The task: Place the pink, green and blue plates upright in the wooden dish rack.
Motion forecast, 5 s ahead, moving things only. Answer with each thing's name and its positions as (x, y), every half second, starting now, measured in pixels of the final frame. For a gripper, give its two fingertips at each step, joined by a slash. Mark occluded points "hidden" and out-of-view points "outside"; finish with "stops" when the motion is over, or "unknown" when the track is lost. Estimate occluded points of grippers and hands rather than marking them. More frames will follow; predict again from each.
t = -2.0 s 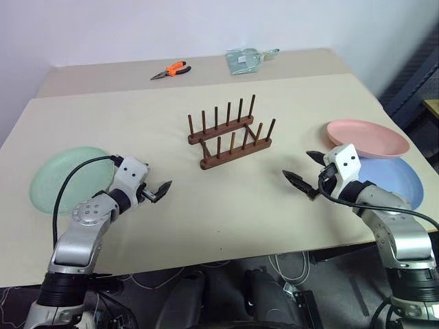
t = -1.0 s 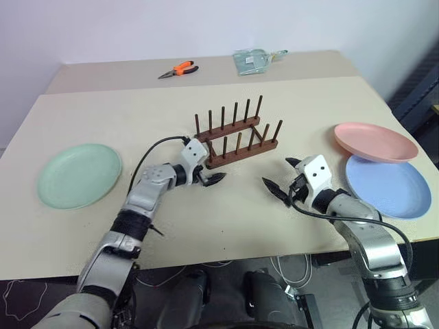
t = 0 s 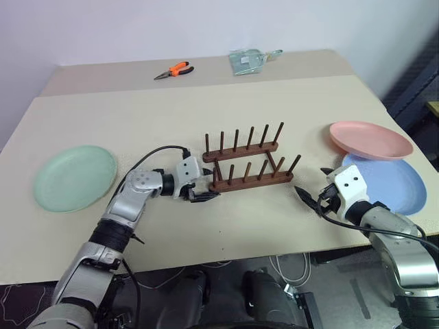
wooden dish rack: (249, 161) (246, 154) (247, 143) (248, 141) (247, 141) (246, 141) (249, 141) stops
pink plate: (371, 140) (366, 138) (370, 141) (371, 123) (369, 91) (366, 59) (313, 70) (293, 108) (291, 118) stops
green plate: (75, 178) (73, 181) (77, 179) (79, 179) (77, 180) (75, 181) (79, 178) (78, 179) (80, 178) (81, 176) (114, 154)
left gripper: (220, 194)/(213, 172) (210, 186)/(206, 174) (218, 171)/(214, 167) (221, 172)/(218, 170) (226, 178)/(223, 175) (231, 183)/(228, 181) (232, 184)/(230, 181) (232, 185)/(229, 182) (203, 183)/(182, 164) (68, 192)/(46, 184) (73, 166)/(59, 164)
right gripper: (294, 186)/(320, 169) (290, 180)/(301, 172) (282, 169)/(287, 165) (298, 153)/(306, 147) (319, 124)/(327, 120) (340, 95)/(348, 92) (304, 91)/(320, 86) (291, 100)/(308, 94) (295, 125)/(318, 106) (240, 181)/(253, 154) (227, 174)/(234, 153)

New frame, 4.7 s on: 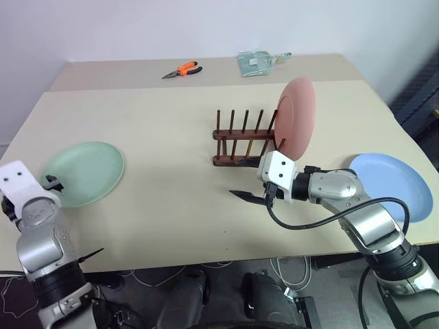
pink plate: (295, 119) (292, 118) (288, 117) (285, 117) (286, 117) (288, 117) (286, 116) (289, 117) (295, 118) stops
green plate: (83, 174) (134, 141) (185, 108) (225, 83) (229, 79) (253, 71) (255, 103) (257, 117) (262, 119) stops
blue plate: (390, 188) (387, 186) (384, 183) (381, 182) (382, 182) (383, 182) (383, 182) (387, 184) (392, 187) (394, 182) (393, 108)
left gripper: (43, 194)/(26, 191) (93, 147)/(82, 145) (144, 101)/(137, 100) (173, 51)/(166, 53) (134, 29)/(108, 35) (168, 135)/(150, 127) (204, 172)/(190, 161) (214, 176)/(201, 163) (223, 178)/(211, 164) (231, 182)/(221, 167) (224, 176)/(213, 161)
right gripper: (228, 191)/(237, 162) (225, 163)/(232, 147) (222, 136)/(227, 131) (219, 115)/(223, 120) (223, 109)/(230, 112) (244, 92)/(260, 90) (247, 104)/(262, 102) (269, 108)/(287, 98) (316, 139)/(339, 121) (343, 184)/(363, 170) (358, 119)/(370, 115)

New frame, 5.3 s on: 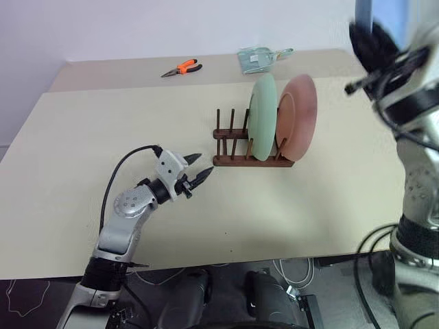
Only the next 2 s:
wooden dish rack: (254, 141) (249, 141) (243, 141) (246, 141) (249, 141)
pink plate: (296, 118) (289, 116) (281, 114) (285, 115) (289, 117)
green plate: (262, 117) (256, 117) (248, 116) (252, 116) (256, 117)
blue plate: (383, 3) (288, 47) (213, 101) (218, 113) (222, 117)
left gripper: (213, 167)/(202, 154) (196, 162)/(183, 150) (185, 161)/(171, 150) (188, 163)/(174, 152) (191, 164)/(177, 154)
right gripper: (351, 23)/(372, 21) (274, 39)/(291, 39) (206, 87)/(220, 88) (254, 109)/(273, 103) (313, 132)/(336, 116)

